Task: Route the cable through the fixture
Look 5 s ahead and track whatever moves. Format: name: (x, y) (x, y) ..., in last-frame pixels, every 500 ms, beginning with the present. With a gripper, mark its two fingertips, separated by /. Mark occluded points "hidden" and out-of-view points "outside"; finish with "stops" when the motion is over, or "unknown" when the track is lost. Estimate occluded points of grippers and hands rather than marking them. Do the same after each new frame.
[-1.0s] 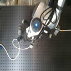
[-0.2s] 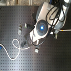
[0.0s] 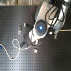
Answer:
robot's right gripper: (40, 32)/(40, 32) (39, 29)/(39, 28) (39, 31)/(39, 30) (39, 36)/(40, 35) (40, 38)/(40, 37) (39, 35)/(40, 34) (41, 34)/(41, 33) (41, 33)/(41, 32) (40, 33)/(41, 32) (38, 32)/(39, 32) (39, 31)/(39, 31)

